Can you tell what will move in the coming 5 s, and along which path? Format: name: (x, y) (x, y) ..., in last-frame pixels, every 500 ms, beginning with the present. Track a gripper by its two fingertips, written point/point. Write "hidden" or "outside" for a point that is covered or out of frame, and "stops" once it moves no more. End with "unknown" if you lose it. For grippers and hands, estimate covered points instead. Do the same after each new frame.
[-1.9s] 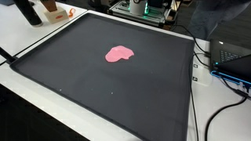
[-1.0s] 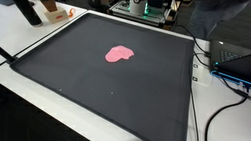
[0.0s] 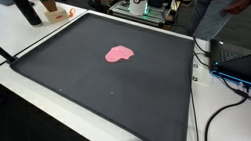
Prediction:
wooden dough roller: hidden hidden hidden hidden (113, 2) (108, 10) (102, 17) (101, 26) (102, 30) (102, 34) (103, 35)
gripper: outside outside outside outside outside outside outside (90, 8)/(97, 5) (91, 15)/(97, 12) (91, 19)/(97, 16) (92, 20)/(98, 18)

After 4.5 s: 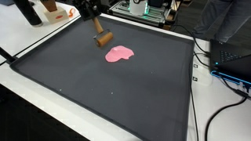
wooden dough roller: (102, 34) (103, 35) (104, 36) (106, 33) (112, 27) (118, 24) (120, 23) (126, 26) (129, 32) (129, 39) (129, 45)
gripper: (91, 19)/(97, 16) (92, 20)/(98, 18) (92, 20)/(98, 18) (94, 17)/(100, 14) (100, 6)/(110, 3) (112, 0)/outside (111, 0)/outside outside/(133, 1) (132, 6)/(144, 11) (138, 16)/(148, 23) (140, 25)/(148, 32)

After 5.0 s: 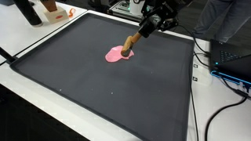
wooden dough roller: (129, 45) (128, 46) (128, 48) (127, 49) (127, 49) (125, 52) (122, 54) (117, 52) (111, 45) (115, 33) (125, 18)
gripper: (140, 25)/(148, 32) (140, 28)/(148, 36) (140, 29)/(148, 38) (140, 29)/(148, 38) (140, 29)/(147, 38) (135, 30)/(144, 39) (128, 32)/(137, 40) (118, 28)/(127, 35) (107, 20)/(118, 26) (102, 8)/(115, 12) outside

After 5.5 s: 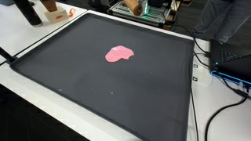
wooden dough roller: (133, 4) (136, 2) (138, 5) (137, 20) (134, 36) (131, 42) (129, 46) (127, 48) (126, 48) (124, 49) (123, 49)
gripper: outside outside outside outside (129, 20)/(138, 17) (125, 27)/(134, 24) (123, 31)/(131, 28) (121, 32)/(130, 29) (119, 32)/(127, 30) (117, 32)/(126, 30) (116, 32)/(125, 30)

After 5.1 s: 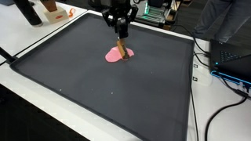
wooden dough roller: (123, 49) (122, 49) (121, 49) (120, 49) (118, 50) (111, 50) (109, 50) (111, 50) (113, 50) (122, 48) (128, 47)
gripper: (116, 32)/(125, 30) (115, 32)/(124, 30) (114, 32)/(123, 30) (113, 32)/(122, 31) (111, 31)/(120, 31) (107, 31)/(116, 31) (101, 32)/(111, 32) (102, 33)/(112, 32) (103, 33)/(112, 31) (112, 32)/(120, 29) (118, 33)/(127, 29)

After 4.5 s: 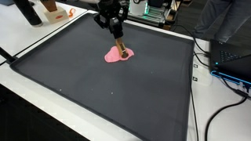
wooden dough roller: (122, 48) (128, 47) (133, 43) (138, 31) (140, 23) (140, 23) (142, 23) (144, 27) (145, 32) (141, 42) (138, 47)
gripper: (110, 32)/(119, 29) (118, 33)/(126, 29) (123, 27)/(132, 24) (130, 7)/(142, 5) outside outside outside outside (159, 6)/(170, 16) (154, 18)/(163, 29) (151, 26)/(158, 37)

